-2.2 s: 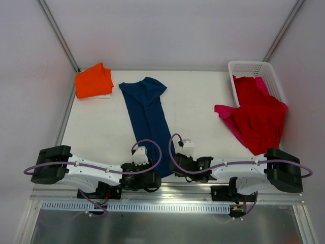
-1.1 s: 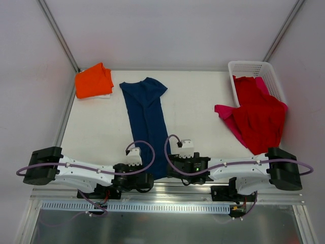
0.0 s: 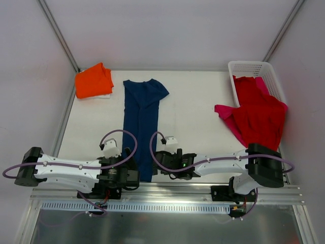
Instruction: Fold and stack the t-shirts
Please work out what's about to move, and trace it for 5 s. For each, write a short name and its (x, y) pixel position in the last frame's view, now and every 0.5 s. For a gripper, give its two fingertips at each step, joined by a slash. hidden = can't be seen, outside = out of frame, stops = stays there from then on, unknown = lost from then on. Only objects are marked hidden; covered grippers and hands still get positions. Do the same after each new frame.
robot's left gripper: (113, 167)/(131, 161) (116, 169)/(120, 168) (120, 171)/(121, 171) (114, 175)/(127, 171) (120, 173)/(122, 173) (121, 173)/(122, 173) (129, 171)/(129, 171) (129, 170)/(129, 170) (129, 170)/(129, 170) (127, 170)/(128, 170) (131, 170)/(132, 170)
robot's right gripper: (153, 168)/(170, 165) (138, 172)/(154, 171) (138, 171)/(154, 171) (139, 172)/(154, 171) (150, 173)/(150, 173) (150, 173)/(150, 173) (158, 170)/(159, 170) (157, 171)/(172, 170) (139, 174)/(153, 173) (148, 175)/(148, 175) (160, 174)/(160, 174)

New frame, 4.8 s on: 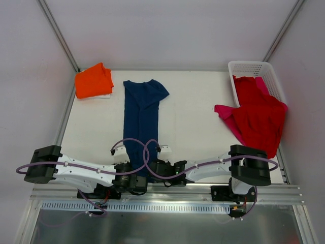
navy blue t-shirt: (142, 126) (143, 125) (144, 120) (144, 111) (144, 111) (144, 110) (144, 109) stops
robot's left gripper: (128, 170)/(128, 170) (133, 168)/(133, 168) (133, 155)/(134, 155) (122, 138)/(123, 138) (131, 122)/(131, 122) (132, 112)/(132, 112) (130, 112)/(131, 112) (118, 118)/(132, 113) (117, 100)/(133, 95) (116, 124)/(132, 118) (123, 141)/(136, 134)
robot's right gripper: (153, 176)/(153, 176) (159, 171)/(159, 171) (157, 155)/(157, 155) (157, 133)/(157, 133) (159, 120)/(159, 120) (161, 115)/(161, 115) (155, 111)/(155, 111) (152, 107)/(167, 108) (156, 105)/(171, 105) (163, 110)/(180, 112) (165, 129)/(179, 133)

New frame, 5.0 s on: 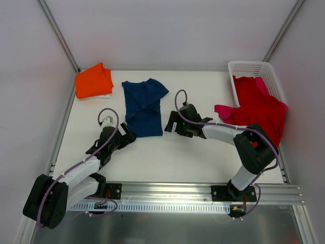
navy blue t-shirt: (144, 106) (144, 106) (144, 106) (144, 108) (144, 111) (149, 119) (153, 120) (153, 116) (154, 116) (155, 113) (156, 112)
robot's left gripper: (123, 141)/(135, 134) (126, 138)/(137, 131) (127, 136)/(137, 129) (127, 136)/(137, 128) (131, 138)/(131, 138) (130, 136)/(130, 136) (129, 131)/(129, 131) (132, 117)/(132, 117) (137, 108)/(137, 108) (142, 98)/(142, 98) (145, 98)/(145, 98)
robot's right gripper: (165, 130)/(179, 134) (158, 124)/(171, 130) (150, 119)/(161, 126) (153, 127)/(158, 130) (154, 134)/(154, 134) (157, 145)/(157, 146) (158, 140)/(159, 140) (161, 128)/(161, 128) (164, 116)/(164, 116) (167, 107)/(167, 107) (164, 102)/(178, 108)

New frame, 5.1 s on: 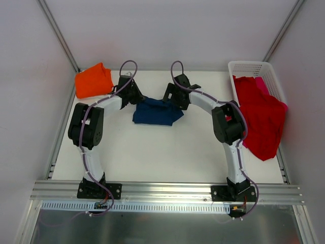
navy blue t-shirt: (156, 112) (159, 115) (159, 114) (160, 113) (160, 113) (163, 113) (165, 110) (167, 105) (169, 101) stops
robot's left gripper: (145, 99)/(146, 98) (137, 93)/(150, 88) (123, 86)/(137, 80) (129, 120)/(142, 114) (138, 120)/(146, 112) (140, 117)/(147, 110) (152, 109)/(152, 109) (145, 87)/(156, 81) (141, 92)/(153, 85) (144, 120)/(156, 111) (149, 115)/(160, 105)
robot's right gripper: (164, 102)/(177, 107) (168, 109)/(182, 114) (179, 106)/(197, 111) (180, 127)/(198, 130) (190, 129)/(209, 133) (191, 128)/(210, 132) (189, 128)/(208, 131) (189, 128)/(207, 131) (188, 129)/(207, 132) (193, 131)/(212, 135) (198, 131)/(216, 135)

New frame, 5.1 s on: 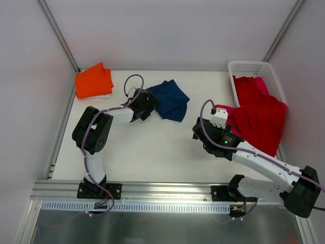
navy blue t-shirt: (169, 100) (172, 97) (168, 89) (144, 82) (126, 83) (108, 78) (95, 78) (90, 81) (87, 86) (84, 88) (84, 88)
robot's left gripper: (151, 114)/(161, 103) (159, 106)/(166, 96) (164, 91)/(164, 91) (132, 73)/(133, 73) (119, 78)/(119, 78) (101, 68)/(101, 68) (86, 70)/(86, 70) (73, 76)/(74, 76) (56, 87)/(71, 80) (59, 88)/(72, 79) (51, 105)/(61, 91)

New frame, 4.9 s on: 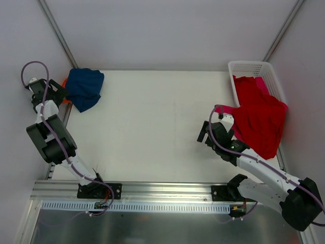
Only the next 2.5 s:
robot's left gripper: (54, 105)/(64, 92) (48, 108)/(55, 92) (73, 87)/(84, 80) (104, 107)/(119, 111) (93, 123)/(110, 118) (97, 118)/(114, 116)
robot's right gripper: (200, 134)/(217, 140) (209, 137)/(226, 142) (194, 141)/(207, 135) (147, 140)/(160, 129) (181, 144)/(196, 134) (186, 149)/(203, 140)

